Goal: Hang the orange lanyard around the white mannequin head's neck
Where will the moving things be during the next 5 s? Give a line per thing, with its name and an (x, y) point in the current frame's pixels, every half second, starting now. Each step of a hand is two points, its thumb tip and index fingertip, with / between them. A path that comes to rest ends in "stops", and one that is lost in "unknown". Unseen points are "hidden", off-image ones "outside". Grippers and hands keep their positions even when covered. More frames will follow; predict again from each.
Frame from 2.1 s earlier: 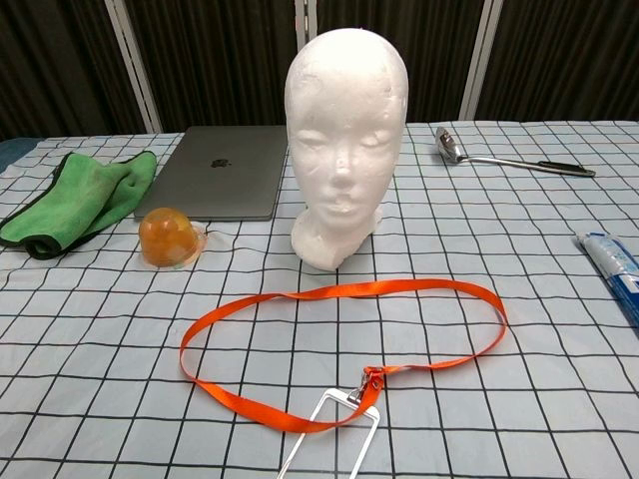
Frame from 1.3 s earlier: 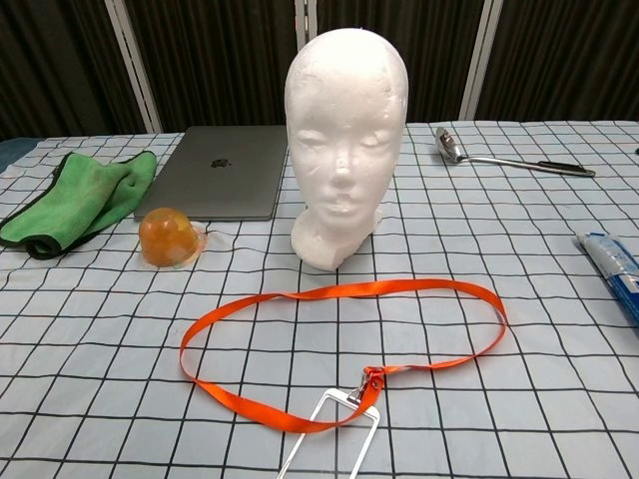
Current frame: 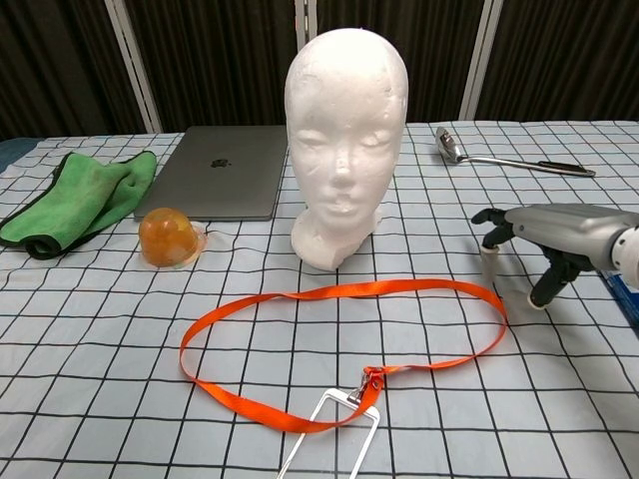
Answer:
orange lanyard with badge holder: (337, 365) (334, 364) (336, 366) (338, 366) (343, 363) (343, 358) (342, 357) (342, 357) (342, 355) (339, 335) (328, 257)
left robot hand: outside outside outside outside (77, 251)/(118, 201) (187, 284)/(211, 260) (233, 309)/(251, 292) (243, 316)/(256, 305) (240, 306)/(247, 301) (224, 263)/(229, 258) (189, 151)/(192, 144)
right robot hand: (505, 296)/(489, 282) (482, 297)/(471, 281) (469, 303)/(465, 291) (476, 296)/(472, 284) (494, 279)/(492, 271) (489, 265)/(487, 258) (485, 262)/(483, 255) (483, 261)/(481, 254) (482, 255)/(480, 248) (477, 223)/(473, 215) (462, 113)/(458, 105)

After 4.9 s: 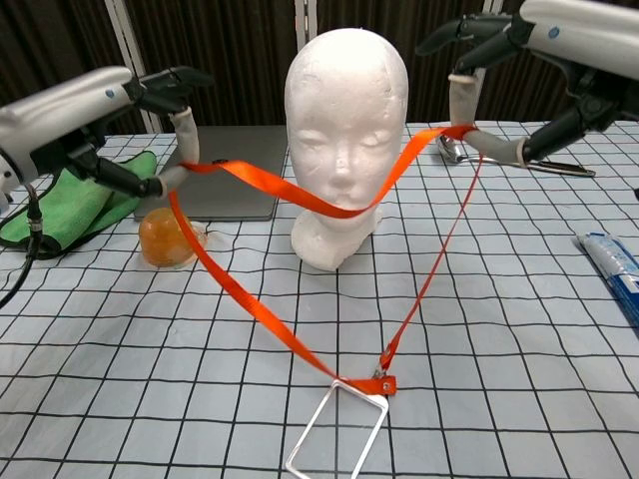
orange lanyard with badge holder: (327, 278) (332, 173) (344, 141) (351, 124) (364, 141) (377, 202) (381, 228) stops
left robot hand: (187, 171)/(191, 163) (197, 75)/(199, 68) (209, 26)/(211, 19) (222, 36)/(220, 15) (241, 75)/(233, 21) (243, 93)/(237, 26) (189, 87)/(182, 11) (126, 83)/(112, 0) outside outside outside
right robot hand: (466, 135)/(461, 127) (446, 25)/(444, 17) (462, 0)/(456, 0) (477, 12)/(474, 0) (485, 41)/(485, 2) (491, 60)/(494, 1) (549, 49)/(559, 0) (624, 101)/(614, 58) (614, 237)/(548, 189) (504, 267)/(436, 249) (458, 279)/(396, 262)

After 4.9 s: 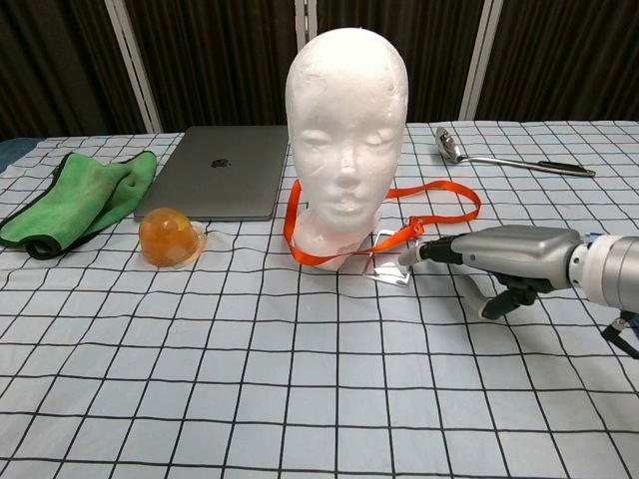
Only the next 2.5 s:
orange lanyard with badge holder: (381, 228) (377, 234) (370, 256) (365, 295) (368, 307) (368, 307)
right robot hand: (461, 277)/(399, 260) (444, 286)/(384, 269) (448, 342)/(376, 334) (487, 429)/(391, 424) (523, 406)/(407, 411) (637, 319)/(571, 269)

